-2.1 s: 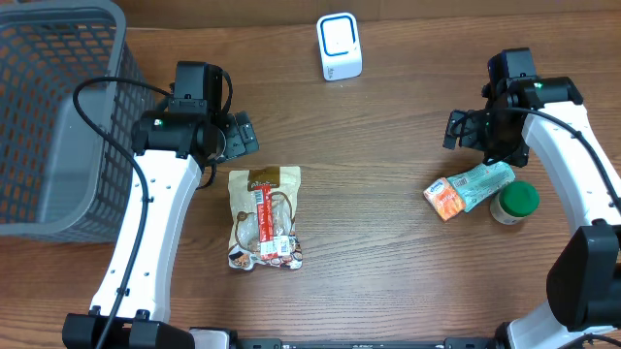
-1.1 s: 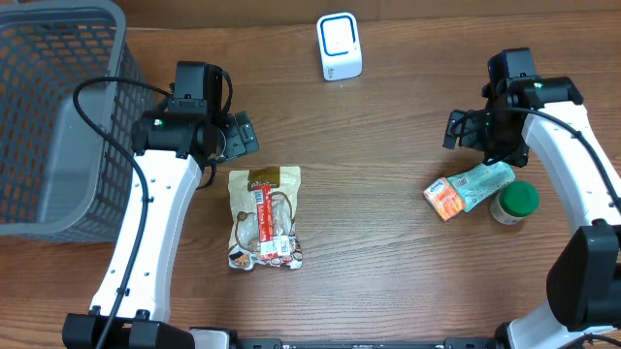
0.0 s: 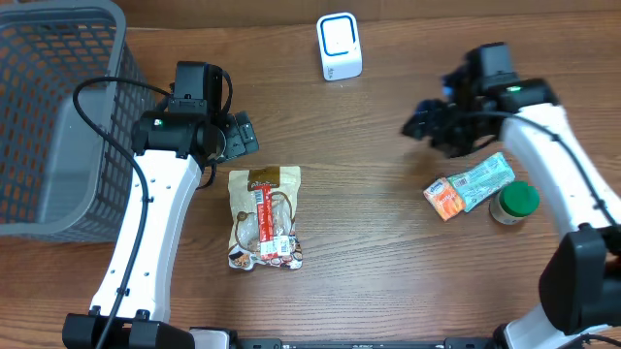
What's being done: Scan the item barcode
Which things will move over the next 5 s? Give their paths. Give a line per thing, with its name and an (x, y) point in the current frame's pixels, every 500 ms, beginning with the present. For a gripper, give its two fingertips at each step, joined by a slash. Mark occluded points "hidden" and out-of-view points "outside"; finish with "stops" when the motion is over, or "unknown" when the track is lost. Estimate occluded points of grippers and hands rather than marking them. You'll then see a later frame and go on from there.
red stick sachet: (265, 222) (265, 222) (265, 222) (264, 222) (263, 221) (263, 221) (264, 221) (267, 221) (270, 221) (301, 210) (340, 197)
robot's right gripper: (398, 134)/(424, 143) (293, 210)/(312, 205) (263, 235)/(277, 229) (266, 240)/(280, 235) (265, 238)/(277, 235) (262, 237)/(275, 233) (265, 237)/(274, 235) (272, 238)/(272, 238) (276, 238)/(276, 238) (287, 231)/(287, 231) (345, 211)/(345, 211)

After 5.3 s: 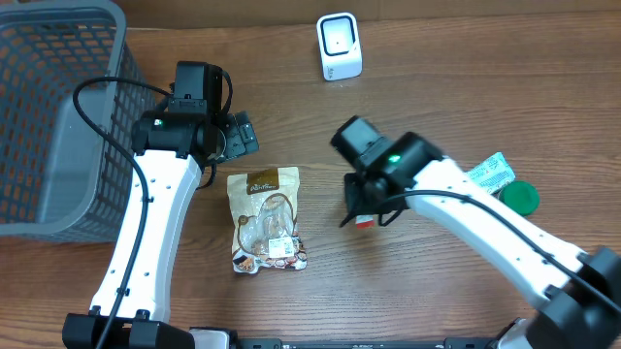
red stick sachet: (363, 189) (376, 172) (359, 197) (343, 209) (347, 181) (355, 143) (364, 105) hidden hidden (368, 24) (372, 40)
robot's right gripper: (367, 203)/(367, 203) (378, 195)/(378, 195) (367, 216)/(367, 216) (355, 229)/(355, 229) (360, 205)/(360, 205) (366, 178)/(366, 178) (375, 125)/(375, 125) (408, 54)/(408, 54) (380, 40)/(380, 40) (383, 28)/(383, 28) (388, 47)/(388, 47)

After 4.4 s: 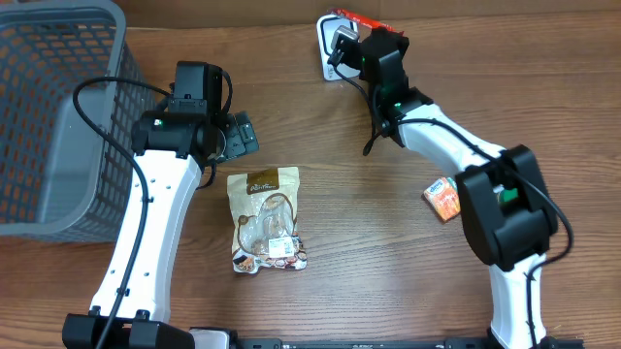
red stick sachet: (367, 21) (371, 37) (370, 40) (349, 42) (375, 18) hidden (465, 188) (455, 189) (447, 190) stops
beige and brown snack pouch: (266, 220) (266, 220) (266, 220) (266, 220) (266, 220) (266, 220) (266, 220) (266, 220) (269, 219) (287, 212) (305, 205)
robot's right gripper: (383, 29)/(383, 29) (386, 43)/(386, 43) (388, 36)/(388, 36) (365, 48)/(365, 48) (396, 41)/(396, 41) (445, 169)/(445, 169) (459, 193)/(474, 191) (410, 174)/(427, 172) (283, 187)/(304, 180) (278, 216)/(299, 210) (321, 193)/(346, 195)

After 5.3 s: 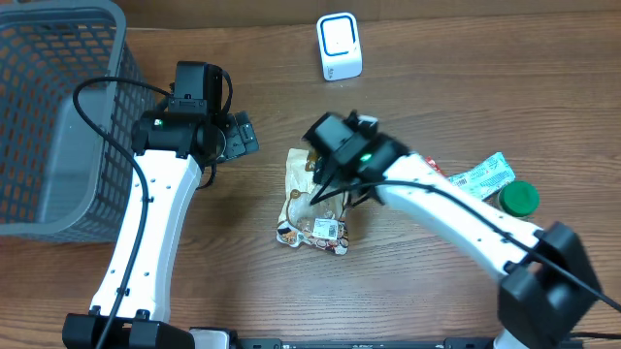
beige and brown snack pouch: (315, 201) (315, 201) (315, 201) (315, 201) (316, 198) (316, 188) (320, 181) stops
robot's left gripper: (194, 155)/(243, 138) (194, 155)/(243, 138) (220, 166)/(264, 147) (301, 224)/(307, 223) (317, 239)/(327, 238) (299, 239)/(313, 237) (272, 225)/(290, 223) (264, 205)/(302, 202) (258, 211)/(293, 203) (271, 207)/(305, 196) (270, 207)/(303, 194)
robot's right gripper: (327, 170)/(367, 177) (336, 170)/(376, 176) (339, 173)/(381, 176) (355, 165)/(400, 170) (354, 165)/(400, 170) (354, 165)/(400, 170) (354, 165)/(400, 170) (354, 165)/(400, 170) (354, 165)/(400, 170) (338, 159)/(379, 159) (333, 155)/(373, 150)

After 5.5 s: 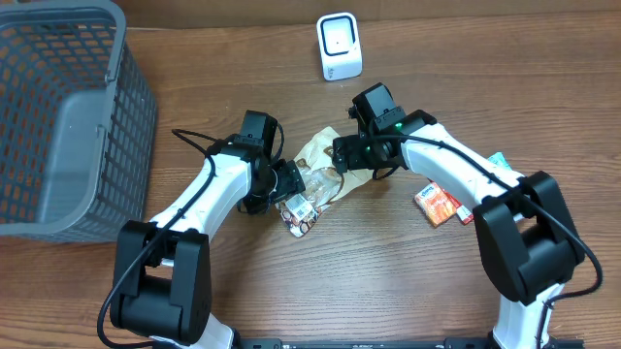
beige and brown snack pouch: (322, 180) (322, 178) (323, 179) (325, 182) (326, 178) (329, 164) (331, 160) (328, 162) (323, 162) (328, 143) (333, 124)
robot's left gripper: (269, 204)/(299, 189) (275, 205)/(299, 193) (288, 198)/(293, 196) (288, 198)/(291, 197) (288, 186)/(290, 184) (296, 173)/(298, 171) (298, 170)/(300, 169) (276, 170)/(303, 157) (278, 160)/(302, 150) (280, 165)/(312, 155) (227, 131)/(265, 116)
robot's right gripper: (336, 161)/(372, 157) (338, 169)/(374, 164) (339, 174)/(377, 167) (348, 165)/(383, 161) (348, 175)/(379, 174) (339, 162)/(362, 163) (336, 160)/(347, 161) (339, 161)/(344, 161) (334, 165)/(339, 165) (332, 168)/(334, 168) (345, 142)/(347, 140)

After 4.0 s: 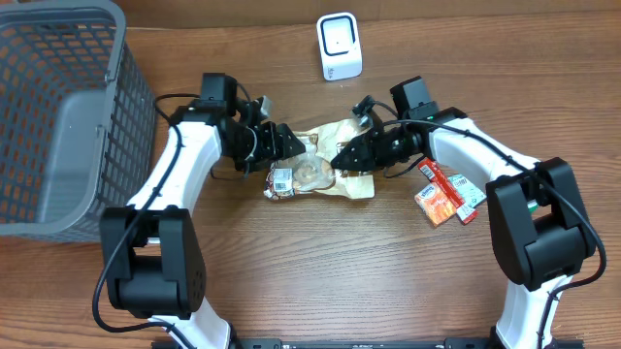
beige and brown snack pouch: (323, 162) (328, 143) (333, 124) (339, 76) (346, 8) (343, 19) (346, 26) (346, 35) (350, 42) (340, 23) (348, 45)
robot's left gripper: (278, 160)/(302, 150) (280, 165)/(312, 155) (227, 131)/(265, 116) (173, 131)/(218, 113) (168, 131)/(213, 113) stops
robot's right gripper: (334, 165)/(339, 165) (332, 168)/(334, 168) (345, 142)/(347, 140) (370, 78)/(372, 76) (368, 20)/(370, 17) (360, 27)/(362, 25) (360, 33)/(362, 31) (359, 43)/(360, 41) (359, 52)/(360, 51) (354, 38)/(356, 37) (390, 67)/(392, 66)

